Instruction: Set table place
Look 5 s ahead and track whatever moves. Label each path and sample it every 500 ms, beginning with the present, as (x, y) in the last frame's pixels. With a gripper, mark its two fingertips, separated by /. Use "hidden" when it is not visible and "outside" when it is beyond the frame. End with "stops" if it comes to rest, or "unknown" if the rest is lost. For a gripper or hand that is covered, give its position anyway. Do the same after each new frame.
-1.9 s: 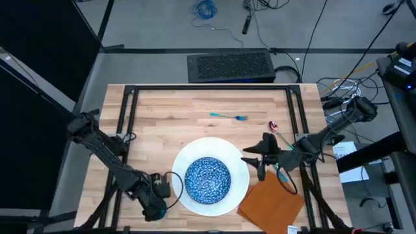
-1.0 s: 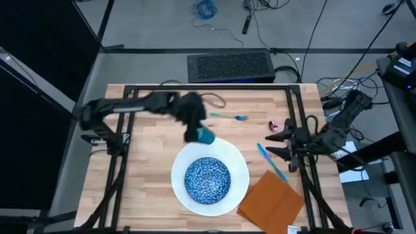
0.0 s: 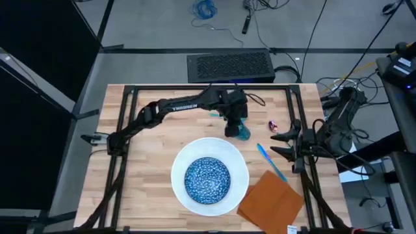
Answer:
left gripper: (244, 127)/(233, 133) (244, 131)/(233, 136) (247, 127)/(231, 138) (233, 119)/(220, 131) (219, 112)/(210, 124) (205, 104)/(200, 117) (191, 117)/(191, 125) (191, 130)/(191, 137) (197, 146)/(196, 152) (201, 157)/(198, 164) (200, 161)/(197, 167)
right gripper: (270, 137)/(270, 148) (270, 137)/(270, 148) (270, 137)/(270, 148) (269, 138)/(270, 149) (269, 140)/(269, 150) (268, 141)/(269, 151) (266, 145)/(267, 155) (265, 168)/(263, 178) (272, 183)/(268, 191) (277, 191)/(271, 200) (275, 192)/(270, 201)

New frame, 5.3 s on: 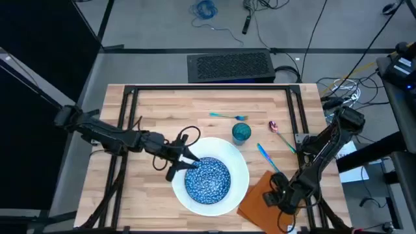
orange cloth napkin: (271, 204) (271, 204) (271, 204) (271, 204) (271, 204) (271, 204) (270, 204) (268, 202) (263, 190) (259, 177) (240, 170)
left gripper: (200, 161)/(197, 167) (200, 158)/(198, 166) (202, 153)/(200, 160) (203, 143)/(204, 150) (203, 140)/(204, 147) (203, 137)/(204, 144) (203, 137)/(204, 144) (204, 139)/(205, 146) (207, 148)/(207, 154) (211, 156)/(210, 162) (197, 144)/(198, 152)
right gripper: (274, 188)/(270, 198) (271, 186)/(274, 197) (271, 186)/(278, 196) (274, 189)/(283, 200) (274, 190)/(283, 200) (274, 191)/(282, 201) (274, 194)/(280, 199) (273, 194)/(276, 196) (265, 183)/(267, 185) (257, 172)/(259, 175) (243, 161)/(244, 165)

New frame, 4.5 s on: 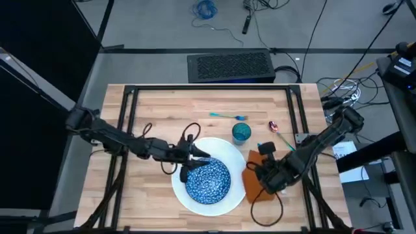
orange cloth napkin: (259, 177) (240, 170) (212, 162) (182, 154) (160, 152) (166, 164) (166, 159) (174, 154) stops
left gripper: (211, 156)/(210, 162) (197, 144)/(198, 152) (180, 135)/(181, 143) (161, 126)/(162, 135) (146, 120)/(148, 128) (146, 120)/(148, 128) (146, 120)/(147, 128) (146, 120)/(147, 128) (156, 131)/(157, 139) (165, 140)/(165, 148) (171, 147)/(170, 155)
right gripper: (257, 172)/(259, 175) (243, 161)/(244, 165) (217, 152)/(218, 155) (187, 144)/(189, 147) (164, 142)/(166, 144) (166, 155)/(168, 157) (170, 137)/(172, 140) (179, 142)/(182, 146) (209, 118)/(210, 127) (230, 102)/(230, 115) (239, 98)/(237, 114)

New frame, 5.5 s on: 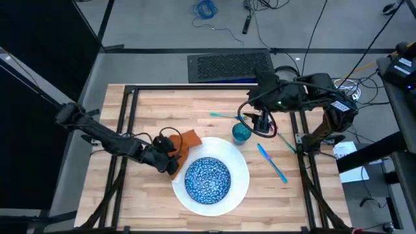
orange cloth napkin: (176, 153) (178, 153) (175, 150) (163, 145) (162, 149) (167, 159) (167, 159) (168, 160) (170, 162) stops
left gripper: (177, 153)/(176, 162) (181, 158)/(179, 164) (177, 155)/(175, 158) (163, 146)/(162, 149) (166, 153)/(164, 156) (175, 165)/(172, 169) (172, 163)/(169, 168) (166, 164)/(162, 170) (174, 171)/(170, 177) (175, 171)/(170, 177) (171, 158)/(168, 164)
right gripper: (247, 94)/(243, 114) (247, 94)/(243, 114) (247, 94)/(243, 114) (247, 94)/(243, 114) (247, 94)/(243, 114) (247, 94)/(243, 114) (251, 92)/(247, 112) (261, 87)/(257, 106) (265, 85)/(260, 105) (266, 85)/(261, 105) (271, 85)/(266, 106)

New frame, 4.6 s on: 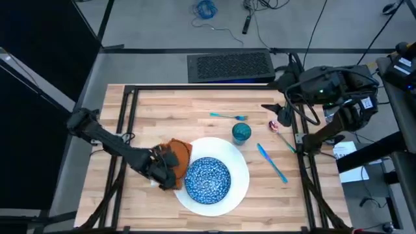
left gripper: (174, 170)/(170, 177) (170, 155)/(168, 161) (166, 139)/(166, 144) (164, 132)/(164, 137) (166, 138)/(164, 144) (168, 144)/(164, 151) (168, 151)/(163, 156) (170, 155)/(164, 161) (169, 156)/(164, 163) (171, 159)/(167, 164) (174, 160)/(171, 163)
right gripper: (266, 85)/(261, 105) (273, 85)/(268, 106) (279, 85)/(275, 106) (283, 88)/(278, 108) (282, 97)/(275, 112) (280, 105)/(272, 117) (286, 101)/(278, 113) stops

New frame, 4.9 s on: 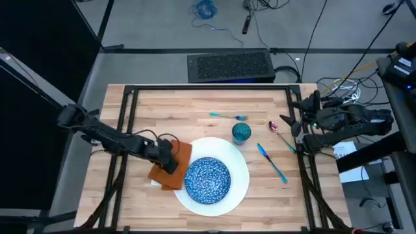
orange cloth napkin: (171, 165) (174, 159) (176, 155) (171, 156) (152, 156) (147, 155) (158, 155) (169, 157) (181, 159) stops
left gripper: (174, 162)/(171, 165) (174, 154)/(171, 157) (173, 147)/(171, 150) (166, 147)/(164, 151) (142, 146)/(140, 149) (143, 147)/(141, 150) (159, 150)/(157, 154) (175, 153)/(173, 156) (191, 155)/(189, 159) (186, 154)/(183, 159) (183, 153)/(179, 159)

